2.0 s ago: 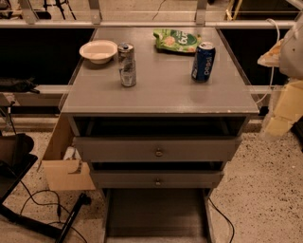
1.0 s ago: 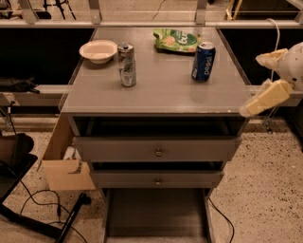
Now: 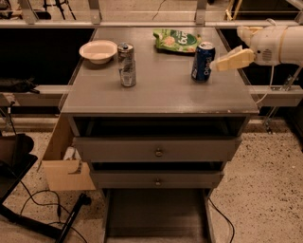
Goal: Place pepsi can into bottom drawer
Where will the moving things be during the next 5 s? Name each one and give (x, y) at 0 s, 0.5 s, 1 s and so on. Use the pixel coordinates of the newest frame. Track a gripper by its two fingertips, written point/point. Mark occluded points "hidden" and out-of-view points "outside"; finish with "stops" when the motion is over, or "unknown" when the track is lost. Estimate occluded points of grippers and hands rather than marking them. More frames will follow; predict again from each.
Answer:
blue pepsi can: (203, 62) (203, 62) (203, 62) (203, 61) (203, 61) (203, 61) (203, 61) (203, 61) (203, 61) (203, 61) (209, 58)
robot gripper: (212, 66)/(238, 29) (200, 60)/(225, 30) (191, 57)/(214, 32) (192, 54)/(209, 34) (193, 51)/(205, 35) (193, 51)/(207, 35) (190, 60)/(218, 29) (188, 67)/(214, 42) (188, 66)/(205, 48) (190, 62)/(198, 50) (196, 59)/(204, 47)

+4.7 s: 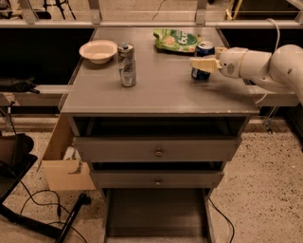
blue pepsi can: (203, 61) (212, 56) (222, 59) (236, 83) (254, 142) (246, 163) (237, 184) (224, 200) (203, 200) (190, 199) (188, 198)
robot gripper: (190, 62)/(198, 50) (199, 58)/(207, 45) (208, 61)/(218, 45) (220, 86)/(233, 67) (238, 146)/(253, 126) (231, 166)/(245, 148) (225, 186)/(238, 171) (212, 200)/(223, 187) (193, 201)/(202, 188) (181, 201)/(189, 188) (179, 200)/(187, 187)

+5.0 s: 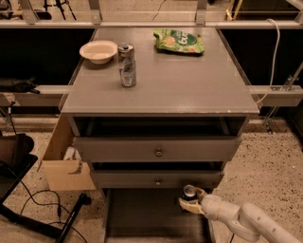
blue pepsi can: (188, 198) (179, 203) (175, 205) (174, 206) (174, 208) (174, 208) (163, 220) (152, 232) stops
robot gripper: (179, 200)/(187, 187) (171, 207)/(178, 192) (167, 209)/(172, 194) (166, 210)/(170, 195) (167, 212)/(170, 198) (166, 213)/(169, 198) (168, 221)/(172, 194) (171, 230)/(177, 191) (178, 233)/(182, 193) (187, 237)/(190, 198) (200, 240)/(201, 210)

